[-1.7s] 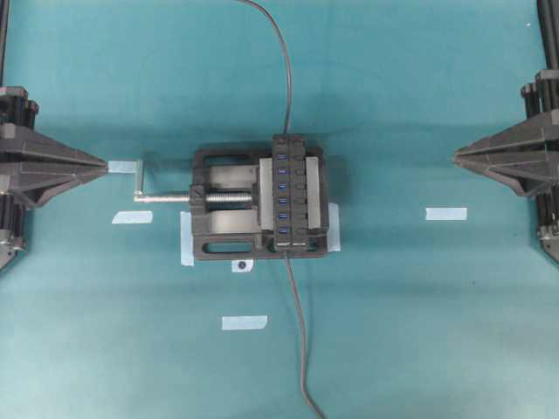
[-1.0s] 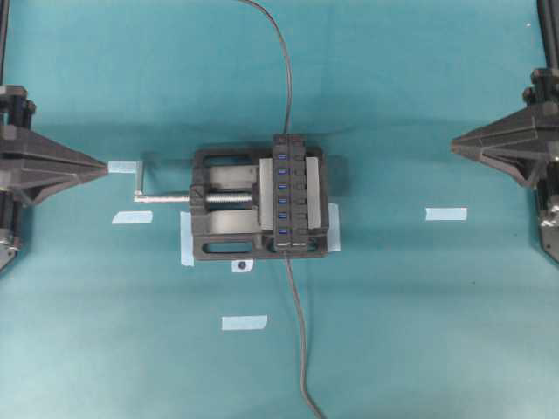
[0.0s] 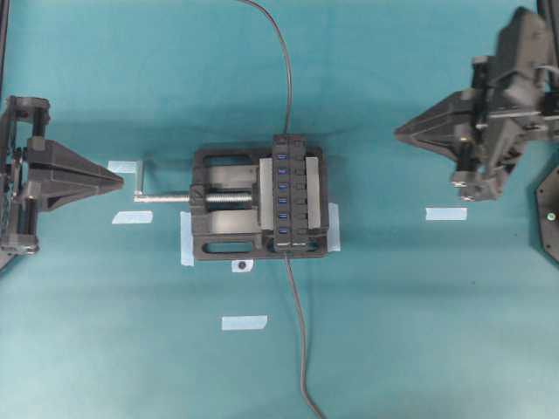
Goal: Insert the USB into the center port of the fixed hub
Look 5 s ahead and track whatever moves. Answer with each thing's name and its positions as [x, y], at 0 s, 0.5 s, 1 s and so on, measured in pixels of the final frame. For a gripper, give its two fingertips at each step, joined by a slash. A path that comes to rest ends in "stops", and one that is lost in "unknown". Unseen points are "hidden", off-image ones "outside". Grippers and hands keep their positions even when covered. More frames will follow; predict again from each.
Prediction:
robot's left gripper: [105, 167]/[104, 170] [122, 177]/[122, 180] [123, 179]/[123, 182] [124, 179]/[124, 183] [124, 180]/[124, 183] [123, 180]/[123, 183] [116, 179]/[116, 182] stops
robot's right gripper: [399, 132]/[399, 131] [366, 135]/[366, 134] [337, 136]/[337, 135] [322, 136]/[322, 134] [301, 150]/[305, 111] [289, 157]/[293, 111] [276, 155]/[281, 110] [276, 149]/[279, 113] [278, 136]/[278, 131] [279, 137]/[279, 132] [279, 127]/[280, 122]

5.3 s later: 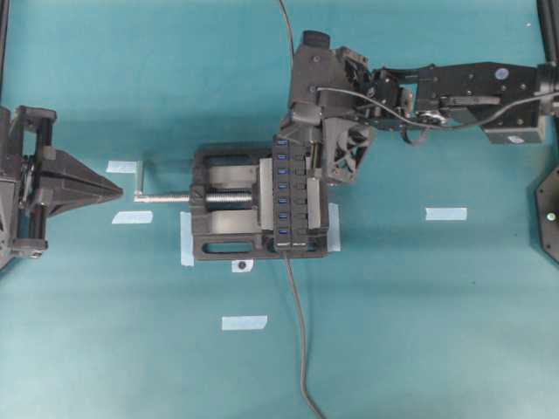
black USB plug with cable: [283, 129] [280, 138] [280, 156] [280, 164] [280, 170] [280, 174] [280, 177] stops
robot's right gripper: [281, 128]/[282, 122] [283, 137]/[283, 131] [280, 154]/[280, 148] [278, 162]/[279, 157] [279, 169]/[279, 164] [278, 173]/[279, 169] [275, 176]/[276, 172] [279, 180]/[279, 176] [279, 180]/[280, 176] [284, 177]/[285, 173] [275, 176]/[276, 171]

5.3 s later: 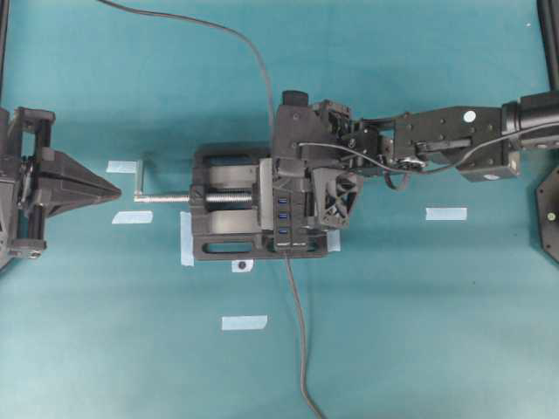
robot's right gripper: [277, 177]/[277, 172] [279, 178]/[280, 173] [280, 178]/[280, 174] [284, 180]/[284, 176] [286, 181]/[287, 177] [285, 181]/[285, 177] [286, 191]/[288, 165] [285, 196]/[288, 154] [284, 196]/[288, 154] [284, 192]/[287, 148] [296, 192]/[299, 146]

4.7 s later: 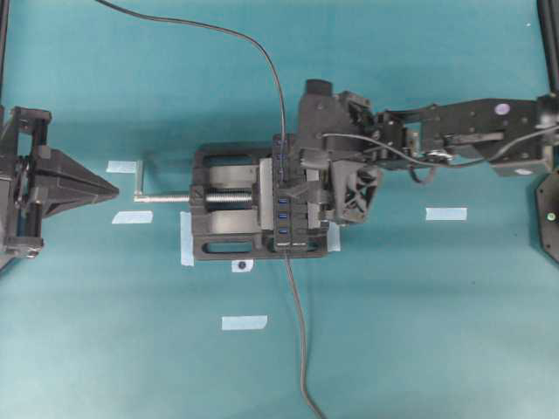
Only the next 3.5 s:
robot's right gripper: [289, 191]/[292, 147] [300, 191]/[303, 145] [313, 189]/[316, 142] [325, 190]/[328, 143] stops

